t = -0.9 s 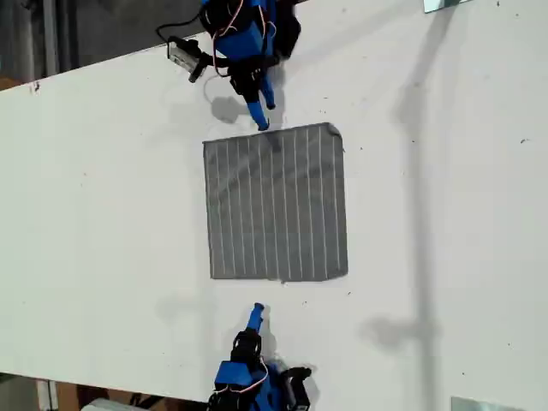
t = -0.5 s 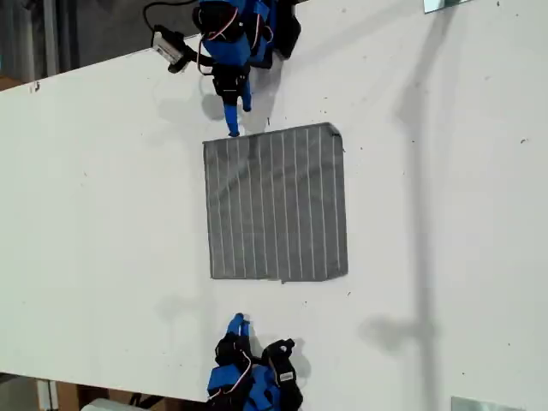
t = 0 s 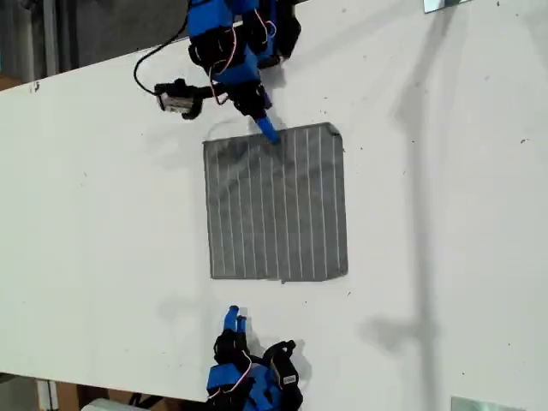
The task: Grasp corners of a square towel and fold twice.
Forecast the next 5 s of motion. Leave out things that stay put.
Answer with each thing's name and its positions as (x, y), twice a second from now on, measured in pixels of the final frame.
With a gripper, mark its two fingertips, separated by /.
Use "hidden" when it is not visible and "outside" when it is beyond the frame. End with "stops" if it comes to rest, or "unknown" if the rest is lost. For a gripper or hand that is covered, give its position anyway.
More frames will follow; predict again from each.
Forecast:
gray striped towel: (277, 205) (277, 205) (276, 205) (274, 205) (275, 205) (277, 206) (279, 207) (268, 215) (242, 230) (243, 239) (244, 239)
robot's left gripper: (241, 313)/(237, 307) (243, 312)/(240, 306) (243, 311)/(240, 305) (244, 310)/(242, 304) (265, 314)/(264, 308) (312, 276)/(319, 263) (338, 265)/(342, 258) (308, 272)/(308, 271) (215, 298)/(215, 297) (247, 302)/(247, 302) (259, 294)/(259, 293)
robot's right gripper: (267, 113)/(261, 83) (327, 142)/(312, 112) (305, 130)/(290, 97) (309, 120)/(297, 88) (322, 149)/(322, 148) (323, 152)/(323, 152) (326, 150)/(326, 150) (297, 150)/(297, 150) (214, 176)/(214, 176) (246, 179)/(246, 179) (244, 176)/(243, 173)

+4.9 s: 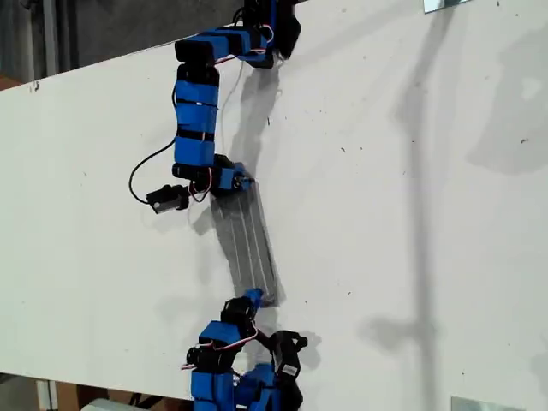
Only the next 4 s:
gray striped towel: (244, 239) (246, 237) (247, 237) (239, 165) (235, 195) (232, 201) (230, 206) stops
robot's left gripper: (259, 296)/(259, 296) (248, 311)/(251, 293) (263, 336)/(265, 318) (270, 335)/(272, 318) (274, 335)/(275, 318) (275, 335)/(276, 319) (277, 325)/(277, 312) (250, 317)/(246, 305) (249, 316)/(247, 306)
robot's right gripper: (246, 177)/(245, 176) (222, 165)/(212, 135) (233, 163)/(225, 144) (235, 107)/(235, 107) (209, 191)/(209, 191) (191, 186)/(189, 157) (283, 140)/(284, 123) (256, 140)/(262, 125) (246, 141)/(250, 129)

